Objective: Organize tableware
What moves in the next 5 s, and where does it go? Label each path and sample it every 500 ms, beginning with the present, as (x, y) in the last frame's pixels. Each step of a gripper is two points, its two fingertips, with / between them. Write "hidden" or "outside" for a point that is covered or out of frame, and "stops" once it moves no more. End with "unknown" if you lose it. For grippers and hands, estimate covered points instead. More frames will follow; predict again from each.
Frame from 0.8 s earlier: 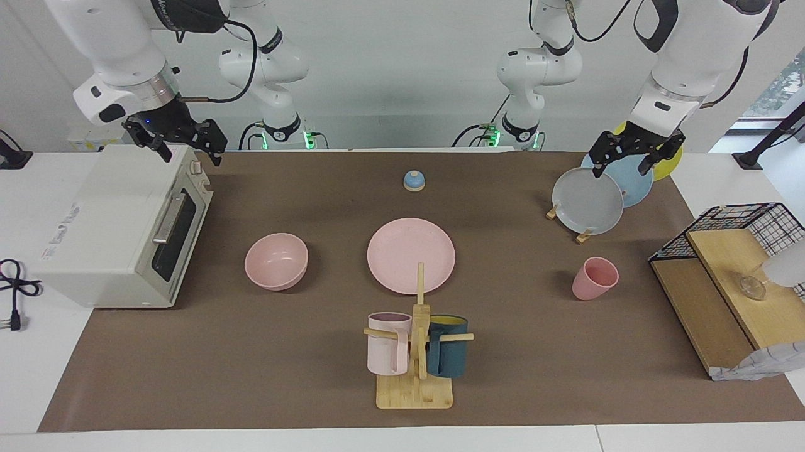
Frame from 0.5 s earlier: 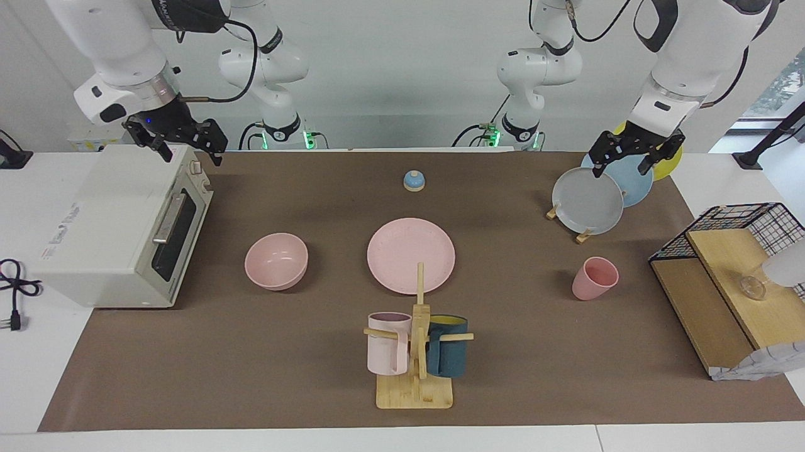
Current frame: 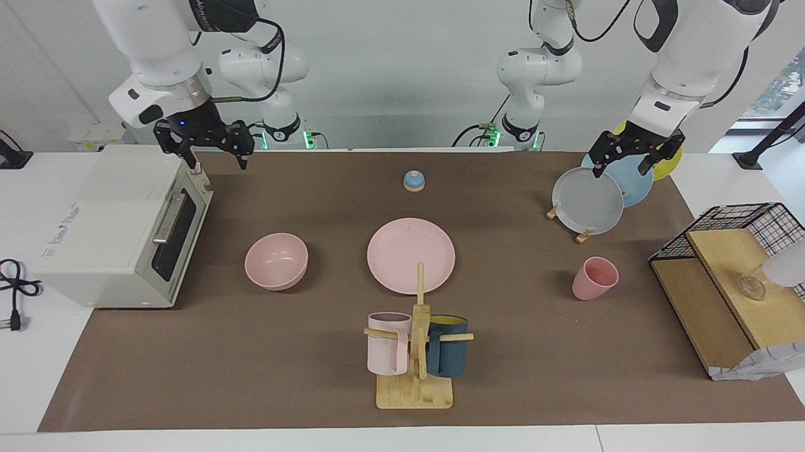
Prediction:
pink bowl: (277, 261) (277, 261) (277, 261) (277, 261) (273, 260) (289, 244) (345, 232) (416, 231) (416, 235) (409, 242) (410, 245)
robot's left gripper: (599, 175)/(641, 172) (599, 176)/(641, 173) (600, 189)/(642, 186) (597, 208)/(638, 205) (598, 207)/(638, 205) (598, 207)/(638, 205) (588, 248)/(626, 245) (577, 273)/(613, 270) (569, 275)/(603, 271) (567, 277)/(597, 273) (582, 279)/(583, 279)
robot's right gripper: (213, 170)/(259, 170) (313, 226)/(356, 226) (300, 256)/(339, 256) (288, 262)/(325, 260) (295, 261)/(310, 260) (310, 243)/(312, 243) (402, 219)/(404, 219) (445, 231)/(447, 231) (444, 239)/(446, 239) (433, 244)/(435, 244) (421, 243)/(441, 244)

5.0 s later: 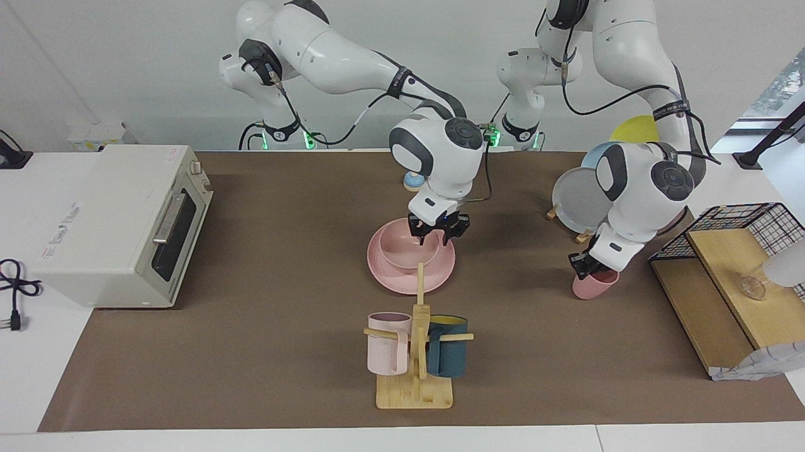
pink cup: (595, 277) (552, 248) (505, 221) (426, 224) (418, 233) (410, 244) stops
robot's left gripper: (582, 279)/(583, 279) (592, 255)/(594, 255) (484, 219)/(485, 218) (407, 229)/(408, 228) (402, 245)/(404, 244) (397, 250)/(398, 250) (393, 256)/(410, 248) (481, 230)/(516, 214) (613, 183)/(654, 174) (605, 175)/(646, 170) (603, 164)/(645, 161)
robot's right gripper: (421, 243)/(441, 244) (314, 196)/(360, 195) (238, 181)/(284, 182) (211, 186)/(257, 185) (194, 192)/(239, 191) (192, 185)/(236, 183) (177, 181)/(221, 181) stops

